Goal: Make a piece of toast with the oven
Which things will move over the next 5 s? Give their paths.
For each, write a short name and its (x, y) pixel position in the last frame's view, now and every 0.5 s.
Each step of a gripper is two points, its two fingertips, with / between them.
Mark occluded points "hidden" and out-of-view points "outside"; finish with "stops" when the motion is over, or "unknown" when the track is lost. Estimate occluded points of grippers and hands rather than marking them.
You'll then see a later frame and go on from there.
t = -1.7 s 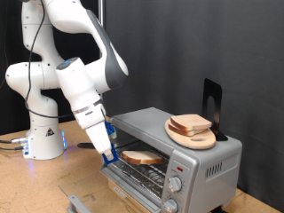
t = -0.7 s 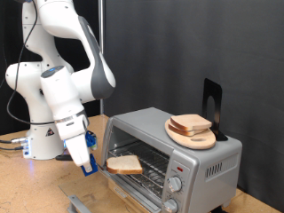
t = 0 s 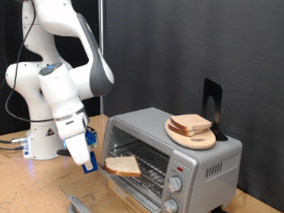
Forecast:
slice of bread: (122, 166) (128, 157) (129, 153) (123, 158) (114, 166) (113, 168) (115, 164) (124, 154) (134, 151) (135, 151) (138, 154)
spatula with blue grip block: (92, 162) (98, 152) (100, 148) (93, 153) (83, 159) (82, 161) (84, 158) (94, 148) (104, 143) (106, 141) (107, 143)
gripper: (90, 166)/(90, 163) (99, 152)/(98, 149) (99, 151)/(98, 148) (91, 156)/(90, 153) (81, 163)/(81, 159) (80, 165)/(79, 161) (81, 163)/(81, 159) (92, 149)/(91, 146) (103, 145)/(101, 143) (106, 145)/(104, 142) (107, 144)/(103, 142)

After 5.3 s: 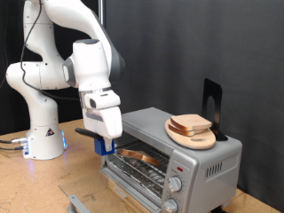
slice of bread: (140, 157) (138, 161) (138, 161) (140, 161) (140, 161) (140, 161) (144, 159) (147, 158) stops
spatula with blue grip block: (108, 145) (95, 154) (89, 154) (90, 150) (87, 151) (86, 151) (92, 151) (98, 151) (87, 149) (75, 147) (75, 137)
gripper: (106, 149)/(103, 147) (93, 159)/(90, 156) (87, 158)/(84, 155) (88, 154)/(84, 150) (86, 154)/(83, 150) (83, 155)/(81, 152) (89, 155)/(87, 151) (95, 155)/(92, 151) (92, 153)/(90, 149) (70, 152)/(69, 148) (71, 142)/(70, 138)

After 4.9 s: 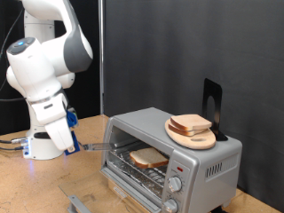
spatula with blue grip block: (74, 143) (78, 112) (81, 102) (82, 98) (83, 97) (103, 93) (124, 88) (134, 94) (140, 103) (143, 107) (147, 112)
gripper: (71, 148)/(70, 143) (74, 117)/(73, 113) (79, 102)/(78, 98) (80, 103)/(78, 99) (80, 102)/(78, 98) (100, 95)/(98, 92) (123, 92)/(120, 90) (133, 97)/(130, 95) (139, 107)/(136, 104) (144, 115)/(142, 112) (147, 117)/(142, 111)

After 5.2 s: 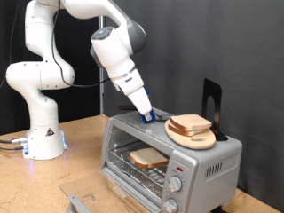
gripper: (147, 118)/(142, 110) (146, 116)/(139, 108) (146, 109)/(138, 104) (146, 108)/(138, 102) (139, 95)/(132, 88) (136, 92)/(130, 85) (123, 81)/(117, 73) (105, 75)/(100, 67) (100, 72)/(98, 60) (80, 82)/(80, 69) (72, 83)/(71, 63)

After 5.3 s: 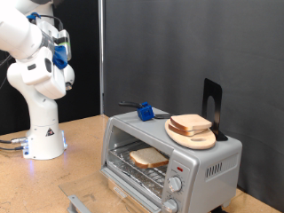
gripper: (68, 83)/(66, 62) (79, 81)/(77, 59) (78, 81)/(79, 57) (76, 84)/(78, 61) (66, 88)/(65, 63) (64, 99)/(64, 74) (58, 130)/(59, 105) (46, 146)/(49, 122) (43, 149)/(45, 125) (47, 167)/(51, 144) (53, 181)/(58, 159)

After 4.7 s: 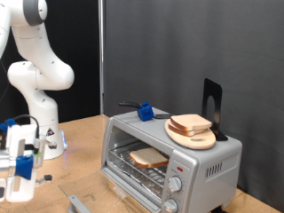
glass oven door with gray handle: (106, 201) (106, 201) (106, 200) (106, 199) (106, 198) (108, 189) (114, 178) (120, 170) (128, 165) (134, 162) (134, 162)
gripper: (51, 174)/(55, 151) (52, 187)/(57, 164) (55, 193)/(61, 171) (60, 193)/(66, 172) (67, 187)/(72, 166) (71, 169)/(72, 148) (80, 154)/(80, 132) (90, 139)/(89, 117) (104, 128)/(103, 106) (109, 130)/(110, 109) (91, 130)/(92, 109)

